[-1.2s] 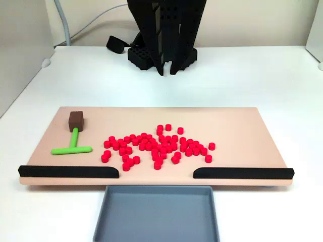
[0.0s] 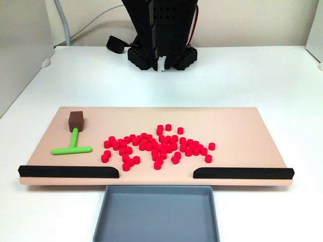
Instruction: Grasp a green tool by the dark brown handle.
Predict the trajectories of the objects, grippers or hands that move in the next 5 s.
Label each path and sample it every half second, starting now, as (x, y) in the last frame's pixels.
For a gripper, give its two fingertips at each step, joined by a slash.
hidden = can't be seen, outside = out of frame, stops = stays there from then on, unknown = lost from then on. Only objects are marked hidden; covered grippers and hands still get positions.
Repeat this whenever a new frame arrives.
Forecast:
gripper: (160, 69)/(160, 69) (142, 68)/(142, 68) (99, 66)/(99, 66) (79, 85)/(79, 85) (62, 97)/(73, 97) (59, 106)/(82, 105) (59, 115)/(80, 115) (66, 120)/(86, 119) (66, 123)/(83, 123) (67, 124)/(81, 124) (66, 124)/(76, 124)

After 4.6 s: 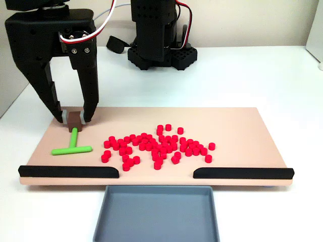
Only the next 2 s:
green T-shaped tool with brown handle: (74, 135) (70, 136) (90, 107) (130, 88) (151, 85)
gripper: (67, 124)/(80, 124) (66, 124)/(75, 124) (78, 112)/(87, 112) (139, 72)/(148, 73) (147, 75)/(156, 76)

